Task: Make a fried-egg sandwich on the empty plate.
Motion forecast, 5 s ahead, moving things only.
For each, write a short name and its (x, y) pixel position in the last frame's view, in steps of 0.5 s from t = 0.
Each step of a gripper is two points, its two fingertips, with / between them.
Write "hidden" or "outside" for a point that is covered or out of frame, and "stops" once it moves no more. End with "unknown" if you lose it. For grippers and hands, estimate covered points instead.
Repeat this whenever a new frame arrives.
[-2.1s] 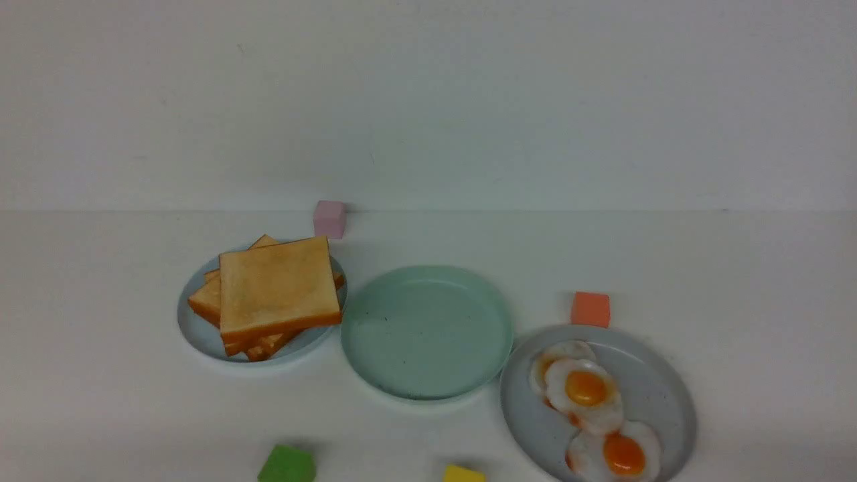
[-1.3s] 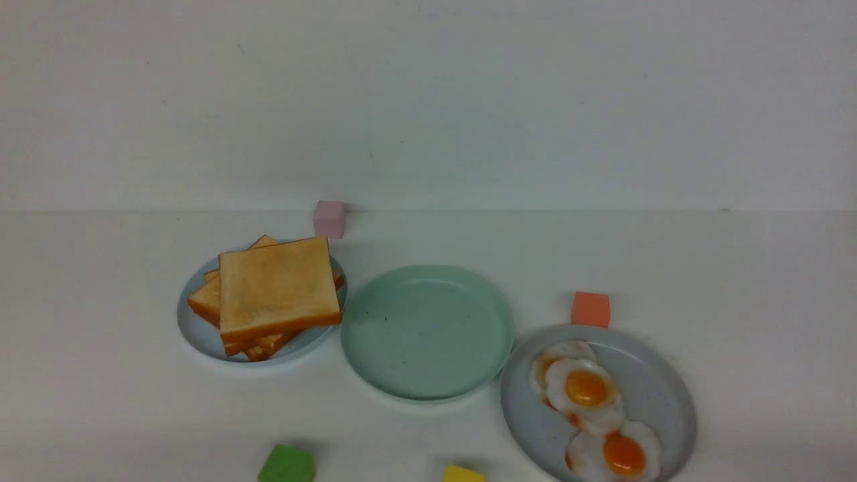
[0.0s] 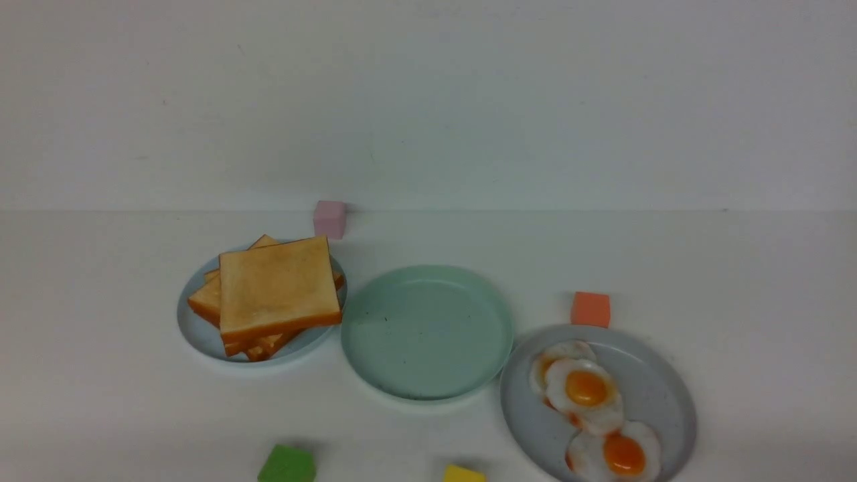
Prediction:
robot's left gripper: outside outside outside outside/(24, 459) outside outside (157, 377)/(181, 353) (202, 327)/(243, 297) (214, 325)/(251, 297) (220, 344)/(256, 318) (237, 334)/(243, 330)
robot's right gripper: outside outside outside outside outside outside (811, 374)/(845, 385) (690, 467)/(715, 464) (690, 477)/(715, 475) (686, 481)/(711, 480) outside

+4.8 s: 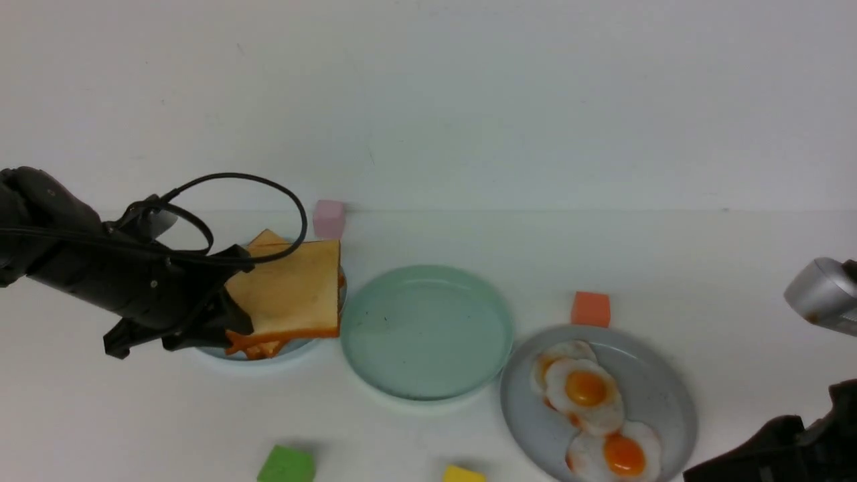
slice of toast: (281, 293) (279, 253) (382, 276) (428, 302) (431, 315) stops
fried egg: (584, 395) (584, 395) (584, 395) (584, 395) (584, 395) (584, 395) (584, 395) (584, 395) (584, 395) (561, 343) (538, 292)
robot's left gripper: (232, 337)/(248, 327) (230, 291)/(235, 287) (370, 282)/(374, 277) (388, 351)/(395, 343) (373, 343)/(410, 308) (270, 286)/(315, 275) (251, 357)/(251, 357) (274, 360)/(274, 360) (282, 362)/(282, 362) (281, 362)/(281, 362) (239, 381)/(239, 381)
robot's right gripper: outside outside outside outside (748, 480)/(779, 477) (688, 388)/(738, 388) (627, 360)/(658, 373) (609, 364)/(636, 377) (596, 376)/(622, 388) (601, 391)/(606, 394) (563, 282)/(568, 284)

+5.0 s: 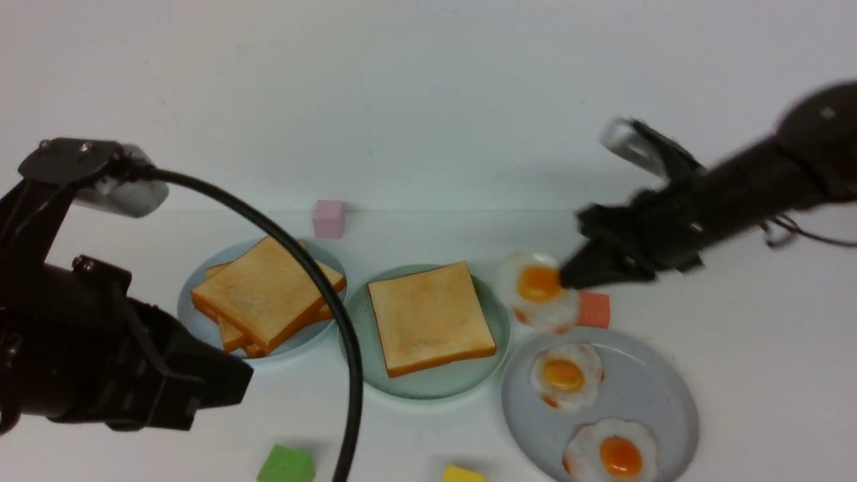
fried egg: (538, 292) (494, 302) (450, 312) (433, 316) stops
slice of toast: (269, 292) (269, 292) (269, 292) (269, 292) (271, 291) (275, 289) (279, 287) (336, 265) (398, 269) (428, 285) (429, 297)
robot's left gripper: (239, 381)/(239, 381) (243, 362)/(245, 362) (241, 349)/(250, 348) (241, 345)/(287, 319) (240, 320)/(274, 287) (228, 319)/(265, 290) (244, 320)/(260, 308) (247, 260)/(254, 256) (373, 278)/(380, 276) (391, 305)/(397, 302) (380, 306)/(414, 293)
robot's right gripper: (563, 282)/(568, 284) (452, 292)/(459, 293) (466, 240)/(502, 239) (536, 238)/(577, 211) (506, 336)/(543, 297) (501, 339)/(538, 301) (499, 353)/(536, 315) (514, 353)/(556, 326) (571, 301)/(571, 301) stops

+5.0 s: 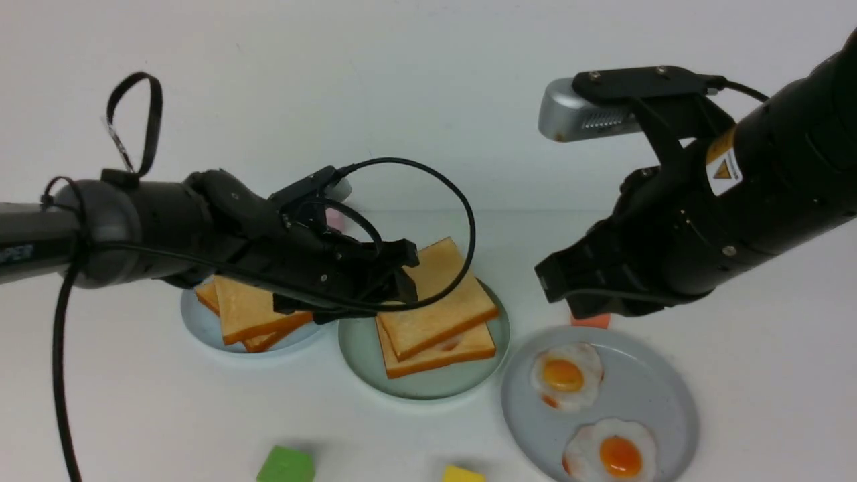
robot's left gripper: (379, 305)/(414, 292) (295, 271)/(328, 262) (210, 363)/(210, 363) outside outside outside outside outside stops
robot's right gripper: (574, 303)/(576, 302) (622, 241)/(626, 240) (789, 327)/(792, 326) (826, 414)/(830, 411) (825, 415)/(830, 411) stops

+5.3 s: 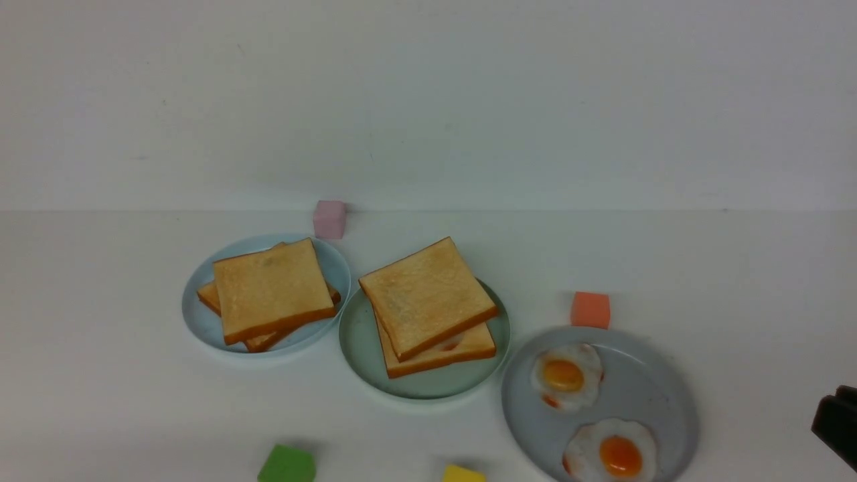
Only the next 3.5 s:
robot's right gripper: (820, 418)/(836, 407) (838, 403)/(856, 394) outside outside outside stops

